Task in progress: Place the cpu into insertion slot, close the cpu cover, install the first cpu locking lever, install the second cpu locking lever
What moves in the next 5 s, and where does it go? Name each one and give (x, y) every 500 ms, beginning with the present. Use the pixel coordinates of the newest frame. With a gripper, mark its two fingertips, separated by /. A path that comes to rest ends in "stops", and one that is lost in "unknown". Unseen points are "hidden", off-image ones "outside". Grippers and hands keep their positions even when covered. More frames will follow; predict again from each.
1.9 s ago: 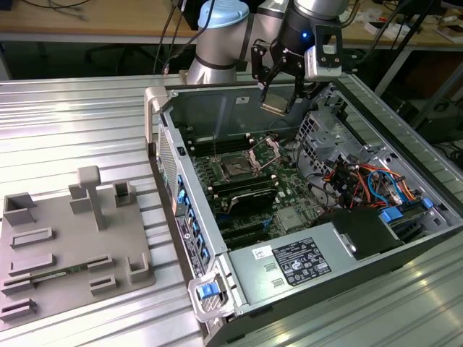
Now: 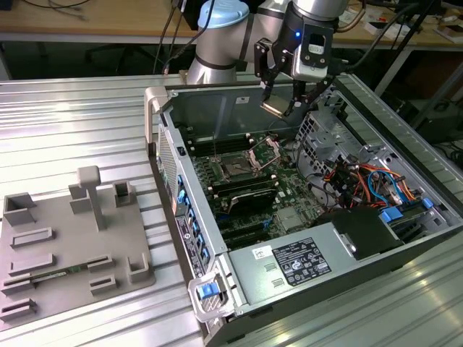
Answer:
square CPU chip: (276, 106) (276, 107) (276, 107) (276, 108) (276, 108) (276, 108) (275, 108) (274, 109) (272, 109) (269, 110) (266, 110)
gripper: (288, 109)/(268, 98) (289, 110)/(269, 98) (289, 111)/(270, 98) (289, 112)/(271, 98) (288, 113)/(271, 98) (287, 113)/(271, 98) (287, 113)/(271, 98) (287, 114)/(271, 99) (286, 115)/(271, 100) (281, 116)/(267, 101) (277, 117)/(263, 101)

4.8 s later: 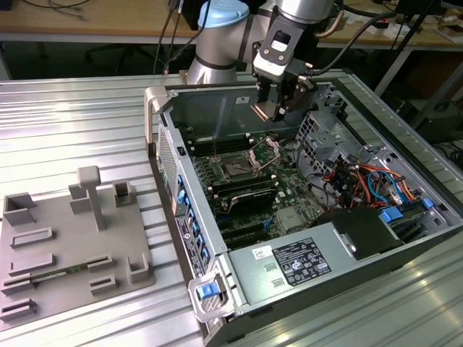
square CPU chip: (266, 110) (266, 110) (266, 110) (266, 110) (265, 113) (263, 115) (262, 117) (262, 118) (261, 119) stops
gripper: (278, 117)/(263, 101) (277, 117)/(263, 101) (277, 117)/(263, 101) (277, 117)/(262, 101) (276, 119)/(262, 103) (274, 122)/(261, 106) (272, 125)/(261, 108) (271, 126)/(261, 109) (271, 126)/(261, 109) stops

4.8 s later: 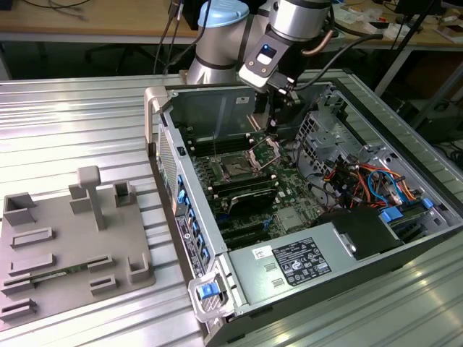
square CPU chip: (260, 121) (260, 122) (259, 123) (257, 125) (253, 127) (250, 129) (246, 132) (242, 135) (241, 139) (240, 142) (239, 145)
gripper: (271, 128)/(260, 112) (268, 131)/(258, 115) (268, 131)/(258, 115) (268, 131)/(258, 115) (268, 131)/(258, 115) (268, 132)/(258, 115) (255, 139)/(245, 123) (253, 142)/(243, 125) (252, 145)/(241, 129) (250, 149)/(241, 133) (249, 152)/(240, 136)

